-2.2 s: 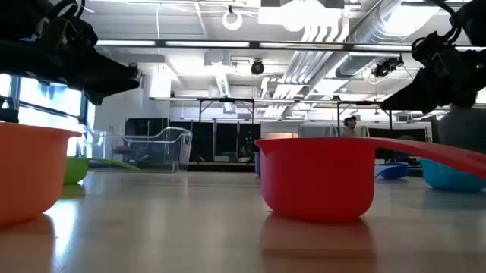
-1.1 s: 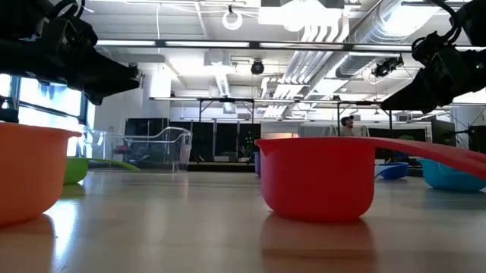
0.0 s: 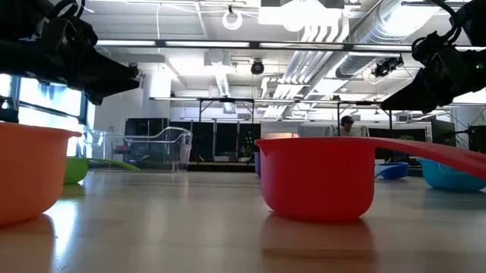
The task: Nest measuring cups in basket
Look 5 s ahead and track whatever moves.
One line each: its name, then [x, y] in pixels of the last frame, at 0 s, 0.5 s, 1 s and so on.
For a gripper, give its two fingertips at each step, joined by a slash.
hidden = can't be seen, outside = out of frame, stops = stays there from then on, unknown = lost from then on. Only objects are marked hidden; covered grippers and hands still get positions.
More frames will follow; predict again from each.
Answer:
robot's left gripper: [139, 84]/[135, 75] [139, 84]/[135, 75] [139, 85]/[135, 74] [139, 89]/[139, 72] [141, 53]/[140, 35] [145, 19]/[144, 0] outside [219, 23]/[224, 14] [246, 46]/[251, 41] [262, 75]/[266, 76] [271, 111]/[273, 112]
robot's right gripper: [381, 107]/[381, 109] [381, 107]/[381, 109] [381, 107]/[381, 109] [381, 107]/[381, 109] [381, 107]/[380, 109] [377, 97]/[377, 100] [370, 52]/[369, 58] [371, 37]/[370, 43] [371, 40]/[370, 46] [370, 49]/[369, 55] [369, 64]/[369, 70]

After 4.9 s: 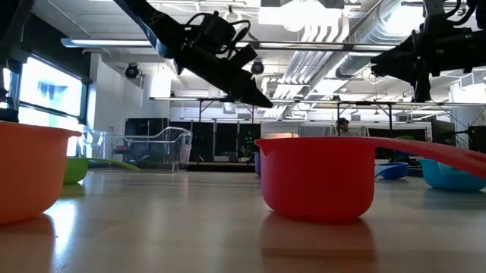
robot's left gripper: [270, 105]/[273, 106] [268, 123]/[269, 124] [261, 132]/[261, 134] [259, 134]/[259, 136] [273, 94]/[277, 94] [250, 118]/[253, 116] [218, 96]/[220, 90] [177, 81]/[175, 68] [114, 77]/[94, 58] [97, 89]/[61, 72] [91, 131]/[45, 118]
robot's right gripper: [369, 64]/[369, 69] [369, 66]/[370, 71] [369, 66]/[370, 71] [369, 65]/[370, 71] [365, 53]/[365, 58] [360, 62]/[361, 67] [360, 66]/[361, 71] [360, 65]/[361, 70] [361, 67]/[361, 72] [362, 77]/[362, 82] [364, 82]/[364, 88]

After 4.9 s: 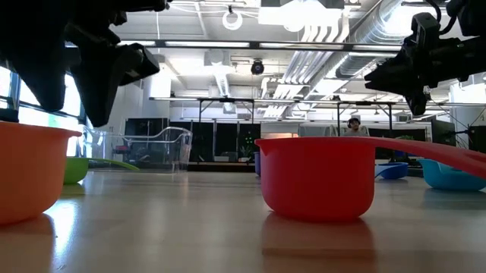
orange measuring cup: [14, 171] [24, 166] [40, 158] [74, 143] [165, 121] [185, 111] [194, 97] [200, 99] [200, 102] stops
robot's left gripper: [96, 127]/[52, 114] [88, 153]/[39, 146] [82, 165]/[69, 163] [129, 146]/[128, 146] [183, 125]/[183, 125] [192, 117]/[192, 117] [189, 101]/[190, 101] [188, 103]/[189, 103] [188, 106]/[188, 106] stops
robot's right gripper: [363, 82]/[364, 87] [365, 86]/[365, 91] [365, 86]/[365, 91] [361, 62]/[361, 69] [356, 24]/[356, 30] [332, 28]/[334, 31] [301, 64]/[303, 67] [284, 107]/[285, 108] [275, 136]/[278, 137] [278, 153]/[280, 153] [280, 158]/[281, 158]

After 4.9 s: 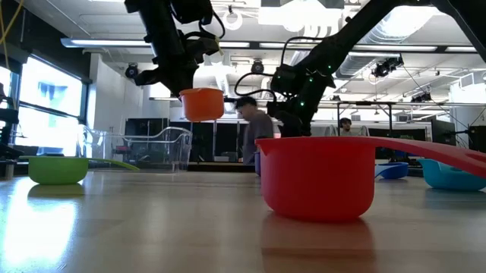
orange measuring cup: [202, 104] [203, 104] [197, 89] [171, 66] [162, 57] [159, 57] [159, 57] [159, 57] [162, 55] [166, 50] [187, 72]
dark purple measuring cup: [273, 164] hidden [270, 152] [228, 113] [214, 113] [209, 147] [211, 159] [215, 163] stops
robot's left gripper: [190, 106]/[191, 106] [191, 106]/[192, 106] [185, 92]/[185, 92] [160, 71]/[161, 71] [157, 62]/[157, 62] [155, 63]/[155, 63] [155, 63]/[155, 63] [155, 63]/[155, 63] [155, 63]/[155, 63] [155, 61]/[155, 61] [172, 71]/[173, 71]
robot's right gripper: [279, 158]/[282, 159] [282, 158]/[282, 158] [277, 145]/[277, 145] [242, 111]/[242, 111] [234, 108]/[234, 108] [232, 145]/[232, 145] [233, 154]/[233, 154] [232, 154]/[238, 156] [239, 139]/[247, 142] [256, 88]/[262, 90] [282, 68]/[287, 69]

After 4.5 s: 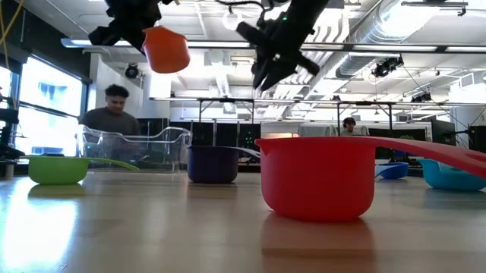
orange measuring cup: [166, 50] [187, 72] [209, 94] [220, 116] [213, 130] [213, 139] [213, 144] [213, 157] stops
robot's left gripper: [155, 61]/[155, 61] [172, 71]/[173, 71] [199, 98]/[200, 97] [196, 123]/[196, 123] [189, 130]/[189, 130] [189, 138]/[189, 137] [188, 140]/[192, 139] [183, 141]/[196, 138] [189, 102]/[198, 98] [180, 55]/[186, 50] [170, 46]/[175, 42]
robot's right gripper: [256, 88]/[262, 90] [282, 68]/[287, 69] [298, 78]/[302, 78] [299, 78]/[303, 79] [298, 79]/[302, 79] [299, 80]/[303, 80] [299, 80]/[303, 80] [301, 82]/[305, 82] [301, 75]/[305, 78] [280, 44]/[285, 50] [231, 34]/[237, 43]

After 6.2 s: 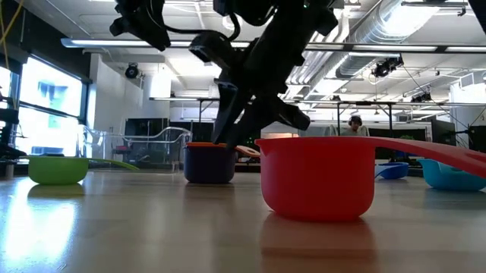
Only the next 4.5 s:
red measuring cup: [334, 174] [334, 174] [334, 174] [334, 174] [334, 174] [334, 174] [339, 174] [328, 154] [283, 107] [235, 74]
robot's left gripper: [165, 51]/[169, 47] [165, 51]/[169, 47] [165, 51]/[169, 47] [165, 50]/[169, 46] [165, 46]/[169, 41] [158, 28]/[162, 20] [152, 16]/[156, 6] stops
robot's right gripper: [218, 144]/[228, 150] [229, 151]/[239, 155] [242, 152]/[251, 156] [261, 118]/[271, 124] [311, 106]/[320, 115] [334, 127]/[341, 133] [338, 153]/[345, 157] [340, 168]/[341, 168] [279, 114]/[279, 114] [243, 86]/[243, 86]

